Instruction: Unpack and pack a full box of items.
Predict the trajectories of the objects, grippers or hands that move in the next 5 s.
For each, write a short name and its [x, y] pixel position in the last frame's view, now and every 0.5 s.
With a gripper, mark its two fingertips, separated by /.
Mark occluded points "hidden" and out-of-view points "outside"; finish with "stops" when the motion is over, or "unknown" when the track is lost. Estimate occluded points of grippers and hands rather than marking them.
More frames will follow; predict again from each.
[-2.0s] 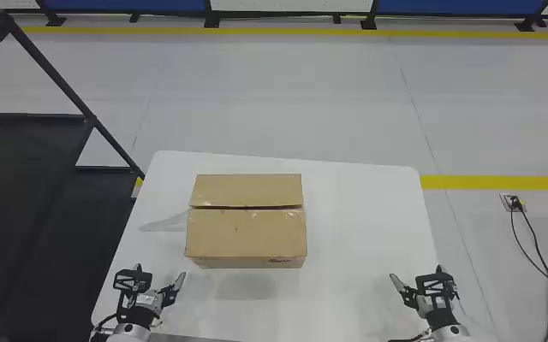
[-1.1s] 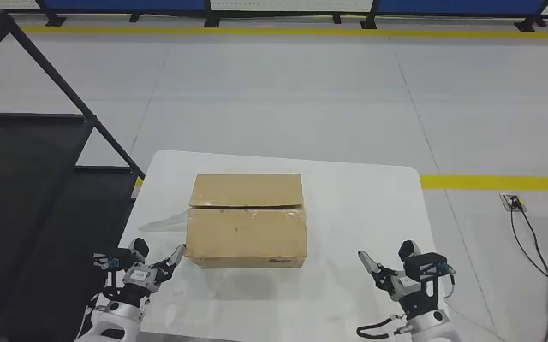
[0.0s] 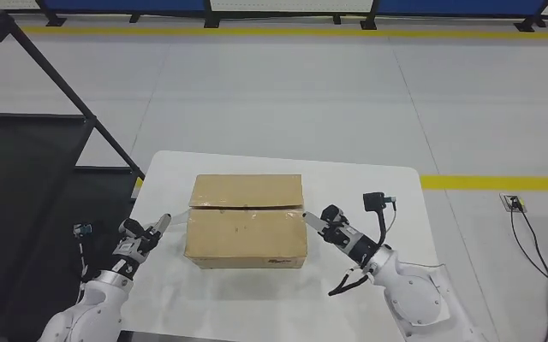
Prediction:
cardboard box: [246, 221] [246, 221] [245, 225] [245, 229] [245, 233] [245, 235] [246, 235] [246, 233] [246, 229] [246, 226] [245, 224]
robot's left gripper: [132, 223]/[170, 215] [137, 217]/[169, 206] [141, 220]/[168, 209] [144, 220]/[169, 209] [155, 238]/[183, 256] [163, 253]/[197, 281] stops
robot's right gripper: [303, 215]/[325, 211] [301, 215]/[317, 209] [299, 209]/[309, 208] [313, 228]/[302, 218] [298, 300]/[294, 266] [292, 252]/[289, 245] [295, 228]/[290, 234] [295, 181]/[291, 212] [287, 134]/[287, 168] [287, 132]/[287, 167] [282, 119]/[291, 154]

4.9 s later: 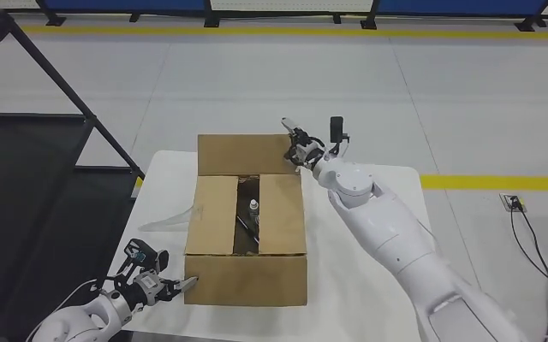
cardboard box: [246, 222] [243, 232] [241, 230] [240, 229] [240, 229] [241, 229] [240, 229] [240, 229] [239, 229] [236, 229] [232, 229]
robot's left gripper: [164, 253]/[198, 281] [164, 253]/[198, 281] [164, 253]/[198, 281] [139, 246]/[172, 257] [145, 242]/[187, 246] [143, 242]/[185, 247] [139, 244]/[179, 253] [148, 248]/[190, 270] [158, 238]/[200, 252] [132, 235]/[172, 238] [112, 246]/[155, 243]
robot's right gripper: [284, 117]/[290, 153] [275, 135]/[292, 167] [277, 127]/[289, 159] [238, 136]/[249, 162] [231, 146]/[249, 171] [214, 185]/[245, 203] [207, 192]/[237, 211] [202, 179]/[223, 200] [188, 169]/[204, 193] [191, 180]/[203, 198] [214, 175]/[221, 189]

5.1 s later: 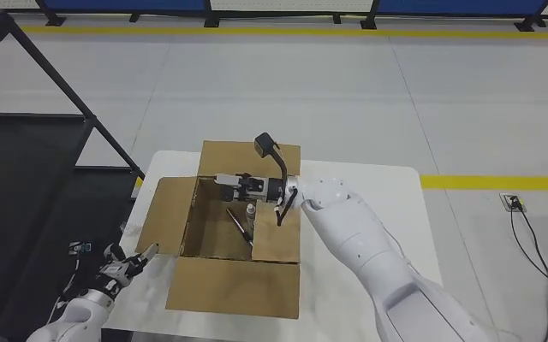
robot's left gripper: [114, 248]/[158, 245] [113, 248]/[157, 244] [104, 243]/[149, 240] [99, 230]/[145, 238] [198, 228]/[230, 246] [209, 232]/[240, 245] [248, 235]/[275, 235] [266, 220]/[293, 228] [305, 220]/[338, 233] [318, 232]/[355, 245] [323, 230]/[360, 245]
robot's right gripper: [217, 177]/[222, 189] [228, 177]/[228, 185] [236, 175]/[234, 184] [238, 181]/[238, 182] [269, 190]/[272, 183] [277, 188]/[275, 180] [339, 200]/[320, 187] [367, 204]/[342, 189] [407, 205]/[375, 189] [425, 211]/[397, 196] [418, 202]/[394, 189]

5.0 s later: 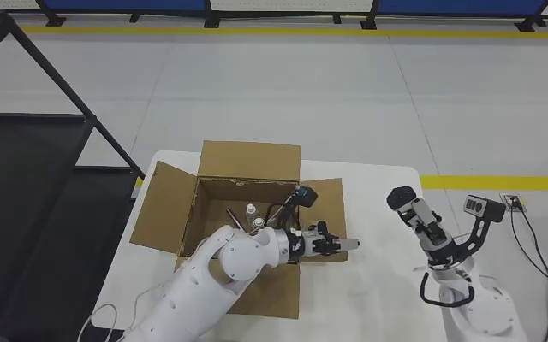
spray can: [259, 228] [259, 228] [259, 228] [259, 228] [259, 228] hidden hidden [274, 210] [355, 187] [385, 208] [386, 219]
robot's left gripper: [323, 230]/[360, 245] [250, 199]/[279, 211] [137, 226]/[142, 225] [138, 232]/[144, 232] [96, 231]/[84, 222] [97, 232]/[85, 223] [99, 231]/[89, 221] [106, 230]/[97, 220] [118, 229]/[113, 220] [136, 226]/[136, 218] [138, 225]/[140, 217]
robot's right gripper: [418, 202]/[394, 189] [345, 177]/[342, 165] [242, 206]/[273, 193] [235, 210]/[269, 197] [234, 239]/[273, 208] [241, 236]/[274, 213] [252, 225]/[262, 219] [254, 219]/[266, 212] [347, 179]/[362, 180] [385, 200]/[398, 204] [382, 213]/[394, 217]

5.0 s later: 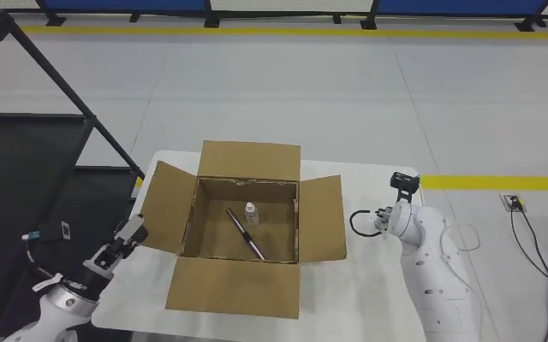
small clear bottle with white cap: [252, 215] [252, 215] [252, 215] [252, 215] hidden [316, 198] [336, 210] [368, 230] [388, 242] stops
robot's left gripper: [138, 225]/[140, 217] [133, 225]/[134, 218] [100, 233]/[90, 223] stops
robot's right gripper: [382, 213]/[394, 217] [363, 182]/[412, 198] [239, 221]/[283, 192] [228, 228]/[267, 204] [243, 208]/[250, 204] [250, 195]/[259, 191] [373, 211]/[385, 213] [387, 233]/[396, 236] [381, 232]/[399, 238] [352, 202]/[407, 216] [230, 226]/[276, 199]

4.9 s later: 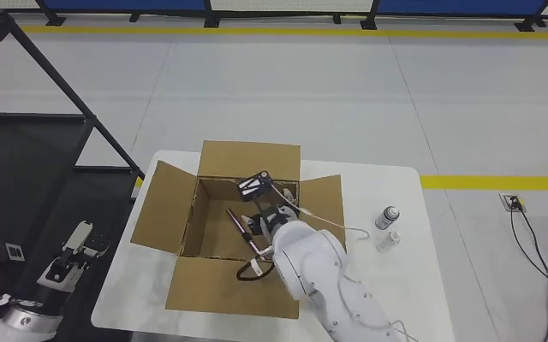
metallic pen-shaped tool: [246, 234] hidden hidden hidden hidden [249, 237] [253, 237] [260, 237] [267, 237] stops
robot's right gripper: [241, 220]/[291, 194] [228, 243]/[267, 221] [233, 241]/[253, 228] [236, 244]/[256, 232] [238, 246]/[257, 236] [251, 242]/[252, 242] [251, 234]/[252, 234] [269, 244]/[270, 243] [262, 245]/[279, 235] [261, 241]/[276, 234] [263, 231]/[264, 231]

